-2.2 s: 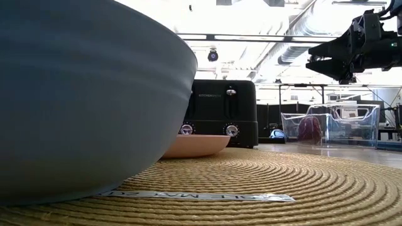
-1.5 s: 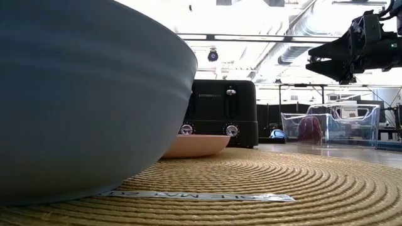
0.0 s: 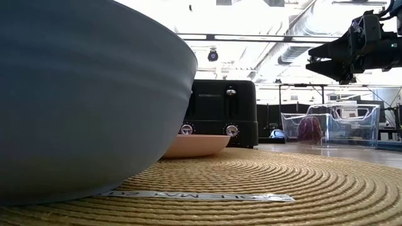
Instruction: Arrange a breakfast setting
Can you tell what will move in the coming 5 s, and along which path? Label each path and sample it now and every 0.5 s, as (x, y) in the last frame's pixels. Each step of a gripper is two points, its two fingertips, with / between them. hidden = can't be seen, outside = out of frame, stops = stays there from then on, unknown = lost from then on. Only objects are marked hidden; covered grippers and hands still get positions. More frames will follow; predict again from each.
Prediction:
robot's left gripper: (72, 111)/(91, 107) (91, 93)/(107, 86) (103, 74)/(119, 68) (115, 57)/(132, 56) (121, 51)/(138, 51) (136, 47)/(153, 47) (190, 28)/(203, 17) (218, 22)/(225, 7) (225, 22)/(230, 7) (225, 24)/(229, 11) (224, 25)/(229, 11)
robot's right gripper: (308, 54)/(305, 67) (308, 54)/(305, 67) (308, 54)/(305, 67) (308, 54)/(305, 67) (308, 54)/(305, 67) (308, 54)/(305, 67) (308, 51)/(305, 64) (307, 44)/(306, 59) (316, 13)/(309, 36) outside/(308, 4) outside/(306, 25)

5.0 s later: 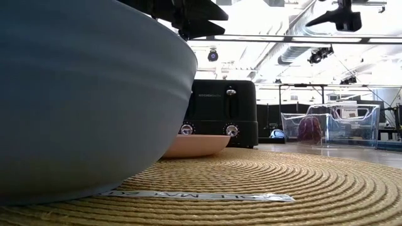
robot's left gripper: (224, 25)/(229, 11) (222, 30)/(226, 17) (222, 31)/(226, 18) (222, 31)/(226, 18) (222, 31)/(226, 18) (222, 31)/(226, 19) (222, 31)/(226, 19) (222, 32)/(226, 19) stops
robot's right gripper: outside/(306, 25) (330, 13)/(351, 36) (381, 11)/outside outside outside outside outside outside outside outside outside

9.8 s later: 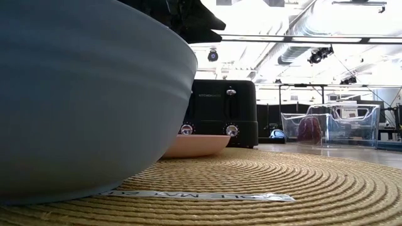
spoon with purple handle: hidden hidden hidden (394, 6) (325, 4) (297, 6) (302, 18) (304, 31) (295, 50) (285, 57) (283, 79)
robot's left gripper: (221, 32)/(225, 21) (221, 32)/(225, 21) (221, 32)/(225, 21) (221, 32)/(225, 21) (221, 32)/(225, 21) (221, 32)/(225, 21) (221, 32)/(225, 21) (217, 42)/(220, 31) (202, 47)/(203, 34) (165, 26)/(162, 10) (156, 11)/outside
robot's right gripper: outside outside outside outside outside outside (303, 3)/(303, 3) (292, 19)/(292, 19) (277, 33)/(277, 33) (260, 34)/(260, 34) (246, 40)/(246, 40)

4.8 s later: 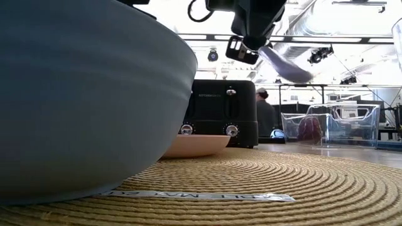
spoon with purple handle: (281, 63) (287, 104) (277, 152) (251, 179) (245, 183) (250, 183) (245, 184) (225, 192) (223, 193) (222, 193) (220, 193)
robot's left gripper: (156, 13)/outside (156, 10)/outside (156, 9)/outside (156, 9)/outside (156, 9)/outside (156, 9)/outside (156, 9)/outside (156, 9)/outside (156, 9)/outside (157, 4)/outside outside
robot's right gripper: (251, 39)/(251, 39) (236, 51)/(236, 51) (228, 85)/(228, 85) (227, 106)/(227, 106) (226, 125)/(226, 125) (227, 123)/(227, 123) (226, 126)/(226, 126) (223, 128)/(222, 131) (235, 131)/(234, 135) (247, 87)/(246, 91) (242, 56)/(242, 57)

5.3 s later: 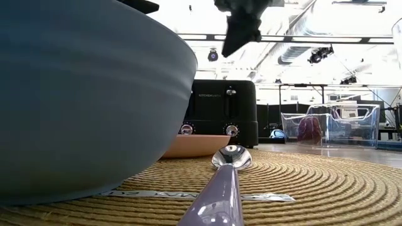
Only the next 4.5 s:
robot's right gripper: (221, 54)/(223, 55) (209, 53)/(211, 54) (197, 37)/(204, 43) (191, 55)/(198, 60) (200, 74)/(207, 77) (195, 79)/(203, 82) (192, 87)/(200, 89) (196, 87)/(200, 88) (196, 85)/(199, 86) (198, 81)/(199, 81)

